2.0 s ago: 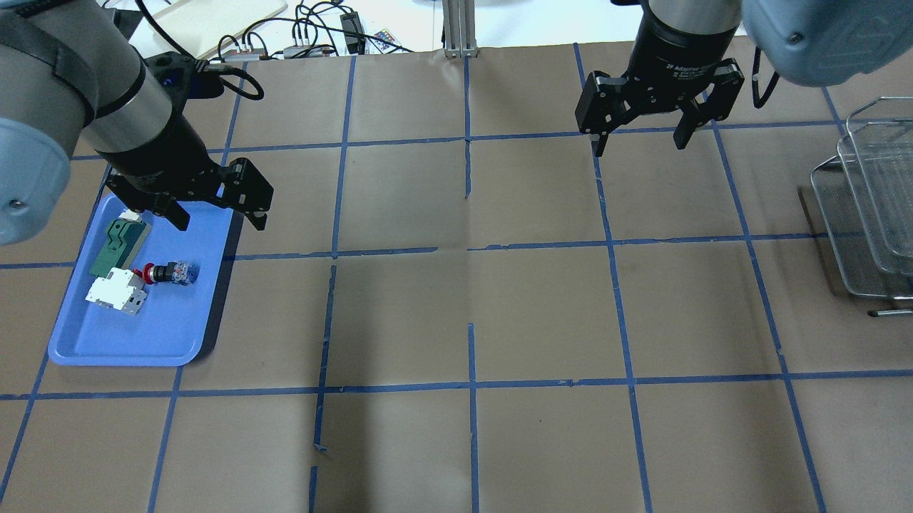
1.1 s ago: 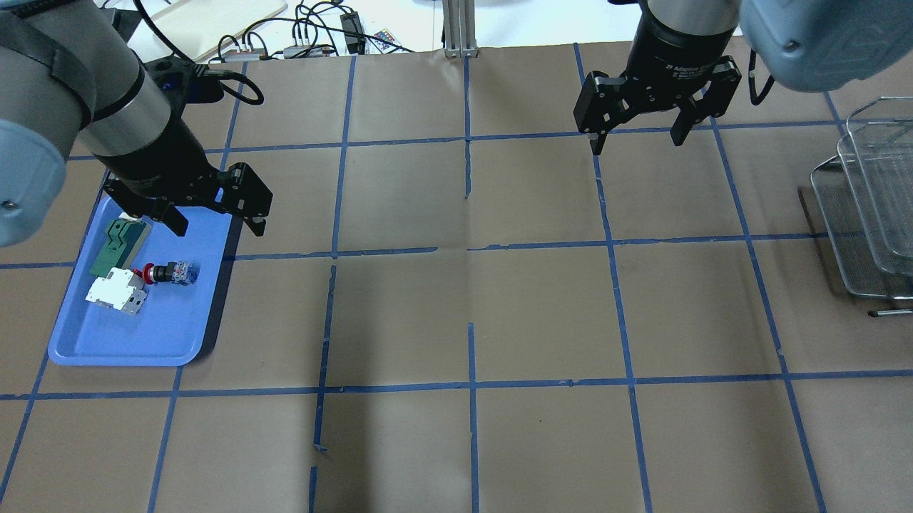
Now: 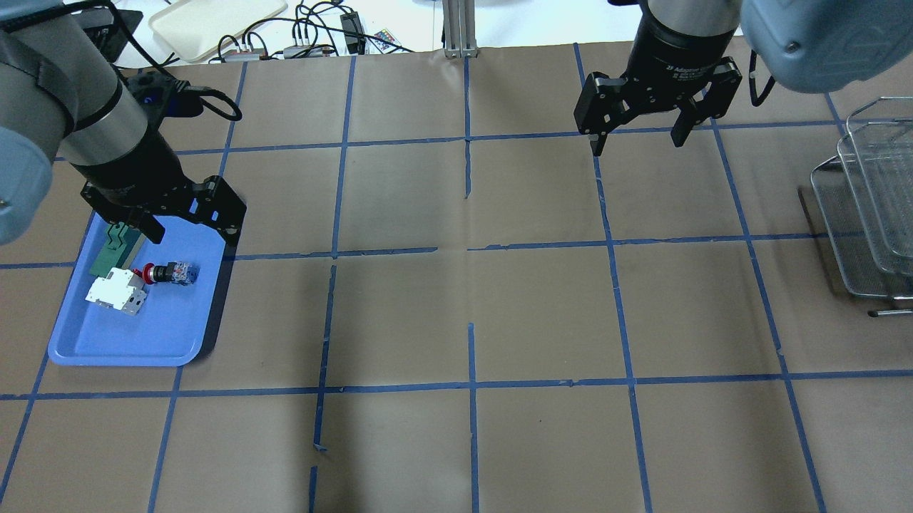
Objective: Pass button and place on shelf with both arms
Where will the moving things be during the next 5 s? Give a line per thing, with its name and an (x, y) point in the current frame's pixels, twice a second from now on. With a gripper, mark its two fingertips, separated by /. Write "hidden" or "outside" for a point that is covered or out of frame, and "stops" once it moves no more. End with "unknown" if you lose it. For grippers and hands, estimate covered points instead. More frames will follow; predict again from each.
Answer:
red push button: (170, 272) (170, 272) (170, 272) (170, 272) (170, 272) (170, 272) (170, 272) (170, 272) (170, 270) (179, 258) (209, 232)
robot's left gripper: (163, 238)/(232, 240) (94, 238)/(153, 256) (38, 234)/(76, 265) (57, 228)/(80, 265) (100, 225)/(111, 266) (124, 235)/(127, 277) (133, 238)/(132, 280) (146, 237)/(144, 280) (153, 242)/(150, 281) (158, 254)/(155, 273) (154, 243)/(152, 261)

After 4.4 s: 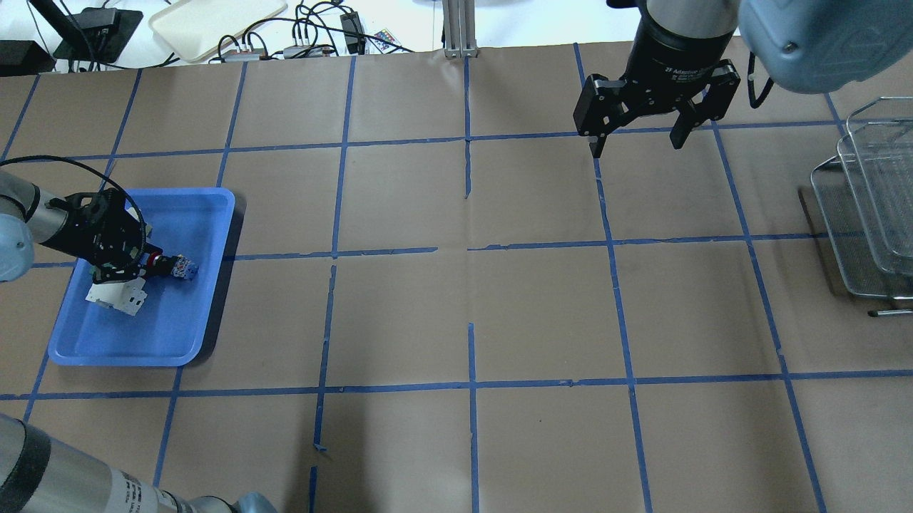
red push button: (170, 265) (200, 239) (230, 214) (299, 184) (364, 165) (401, 158) (417, 163) (423, 162) (426, 162) stops
robot's left gripper: (158, 254)/(155, 273) (154, 249)/(152, 268) (184, 217)/(184, 236) (285, 182)/(289, 198) (347, 171)/(353, 186) (384, 166)/(391, 180) (402, 179)/(409, 192) (402, 176)/(411, 189) (410, 173)/(418, 186) stops
robot's right gripper: (598, 152)/(672, 144) (598, 153)/(672, 144) (588, 152)/(661, 146) (540, 152)/(608, 147) (522, 168)/(568, 137) (487, 190)/(509, 142) (456, 185)/(461, 128) (453, 184)/(457, 126) (434, 199)/(443, 143) (426, 202)/(438, 149) (427, 197)/(435, 163)

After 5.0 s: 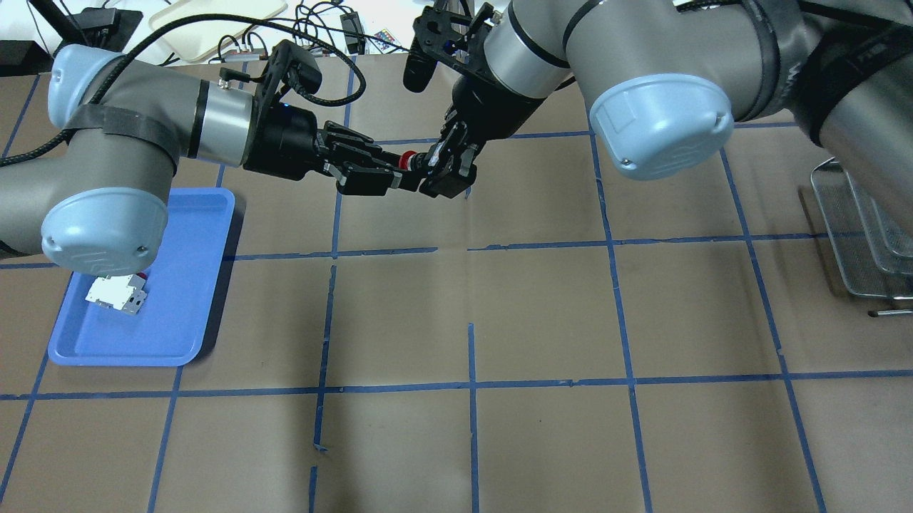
red push button: (432, 164) (431, 163) (430, 163) (434, 154) (462, 147) (524, 142) (648, 129) (783, 115) hidden hidden (910, 177)
robot's left gripper: (411, 168)/(420, 182) (409, 165)/(420, 179) (390, 156)/(415, 182) (382, 159)/(410, 183) (371, 161)/(402, 185) (349, 166)/(383, 191) (255, 191)/(304, 214) (161, 208)/(232, 205) (140, 225)/(215, 217) (183, 224)/(256, 219) (187, 222)/(258, 225)
robot's right gripper: (427, 196)/(434, 164) (427, 192)/(433, 168) (427, 194)/(432, 173) (429, 191)/(432, 176) (449, 176)/(449, 176) (505, 168)/(505, 168) (628, 144)/(628, 144) (802, 125)/(802, 125) outside outside outside

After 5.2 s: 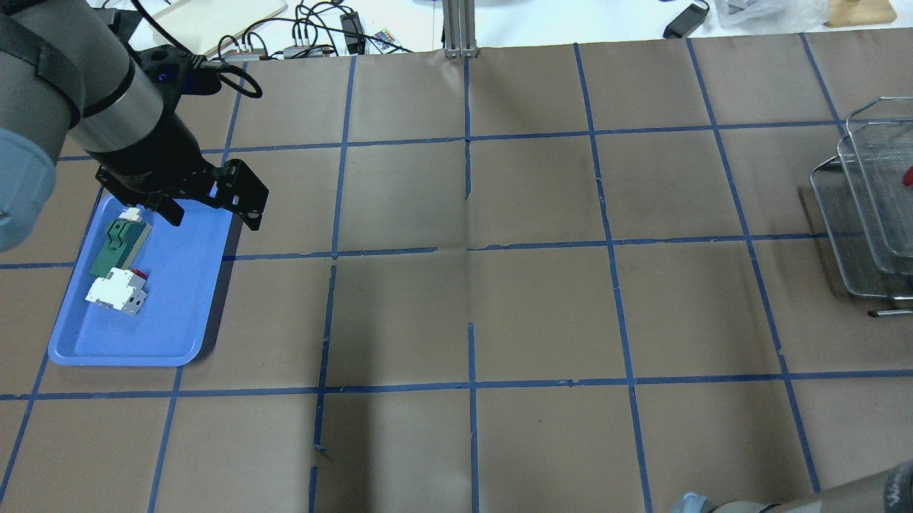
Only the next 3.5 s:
robot's right gripper: outside (833, 175)/(863, 126) (650, 173)/(707, 137) (558, 161)/(627, 145) (609, 175)/(683, 162) (622, 167)/(697, 157) (621, 156)/(696, 144) (624, 159)/(699, 146)

